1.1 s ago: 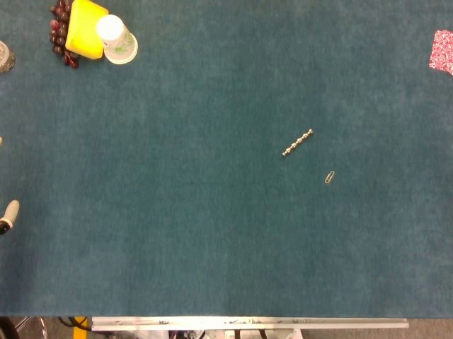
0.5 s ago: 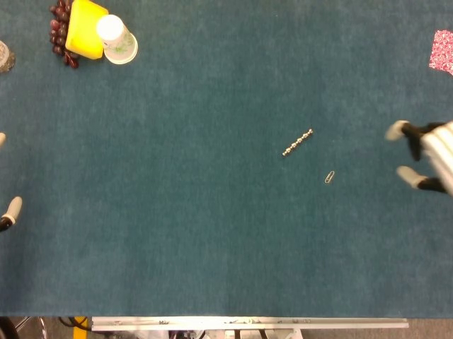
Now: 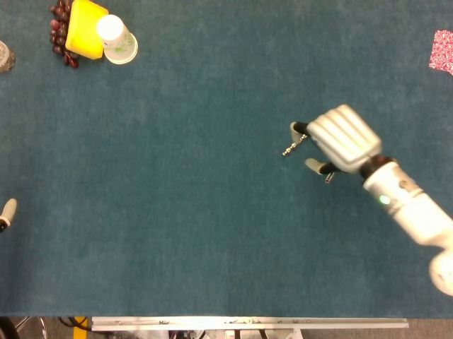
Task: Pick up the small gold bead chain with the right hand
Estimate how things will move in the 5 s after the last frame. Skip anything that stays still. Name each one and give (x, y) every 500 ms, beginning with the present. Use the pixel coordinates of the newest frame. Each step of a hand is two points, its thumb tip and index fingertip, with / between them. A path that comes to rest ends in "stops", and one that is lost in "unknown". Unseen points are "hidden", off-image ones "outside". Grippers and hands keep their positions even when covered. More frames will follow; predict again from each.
small gold bead chain: (297, 142) (297, 142) (297, 142) (297, 142) (297, 142) (296, 143) (297, 142) (301, 137) (306, 138) (318, 156) (341, 179)
left robot hand: (13, 201)/(0, 138) (9, 200)/(0, 138) (4, 202)/(0, 140) (1, 202)/(0, 140) (0, 204)/(0, 142) (0, 205)/(0, 143) outside outside outside (1, 200)/(0, 138) (6, 200)/(0, 138)
right robot hand: (308, 162)/(296, 141) (295, 156)/(286, 142) (293, 157)/(286, 145) (294, 156)/(287, 146) (290, 155)/(287, 147) (289, 154)/(286, 148) (290, 153)/(287, 147) (295, 149)/(293, 142) (305, 149)/(303, 140) (322, 163)/(319, 154) (346, 185)/(344, 176)

